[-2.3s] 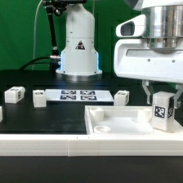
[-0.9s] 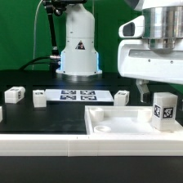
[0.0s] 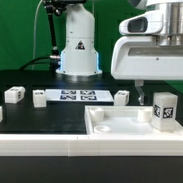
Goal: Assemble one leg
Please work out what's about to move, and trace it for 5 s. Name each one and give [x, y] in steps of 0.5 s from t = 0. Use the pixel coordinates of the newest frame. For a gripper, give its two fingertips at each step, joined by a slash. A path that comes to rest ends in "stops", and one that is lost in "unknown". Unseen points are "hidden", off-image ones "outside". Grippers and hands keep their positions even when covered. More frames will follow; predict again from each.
gripper: [148, 105]/outside [154, 105]/[180, 105] [158, 105]/[174, 105] [155, 105]/[172, 107] [153, 105]/[166, 107] [153, 104]/[161, 108] [144, 102]/[171, 109] [142, 103]/[177, 107] [144, 103]/[181, 104] [148, 104]/[177, 104] [154, 104]/[171, 104]

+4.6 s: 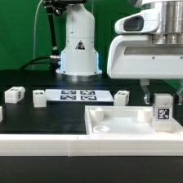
gripper: [150, 104]/[175, 104] [153, 104]/[170, 104] [150, 104]/[166, 106] [154, 103]/[165, 106] [157, 103]/[163, 106] [153, 101]/[168, 108] [149, 102]/[179, 108] [149, 104]/outside [148, 105]/outside [152, 106]/[176, 106] [155, 106]/[171, 106]

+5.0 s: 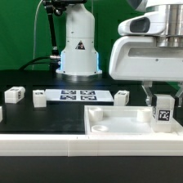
white table leg with markers: [163, 114] [163, 114] [163, 114] [163, 114] [164, 114] [164, 114] [164, 114] [164, 114] [164, 114] [161, 114] [156, 113]
white square tabletop: [129, 123] [130, 123] [130, 124] [130, 124] [130, 123] [130, 123] [130, 123] [130, 123] [130, 123] [128, 123] [124, 122]
gripper: [155, 106]/[171, 106] [156, 105]/[172, 107] [156, 104]/[169, 107] [159, 104]/[167, 107] [162, 104]/[166, 108] [157, 103]/[169, 110] [150, 103]/[177, 108] [147, 103]/outside [143, 104]/[180, 105] [153, 105]/[169, 105] [149, 104]/[165, 106]

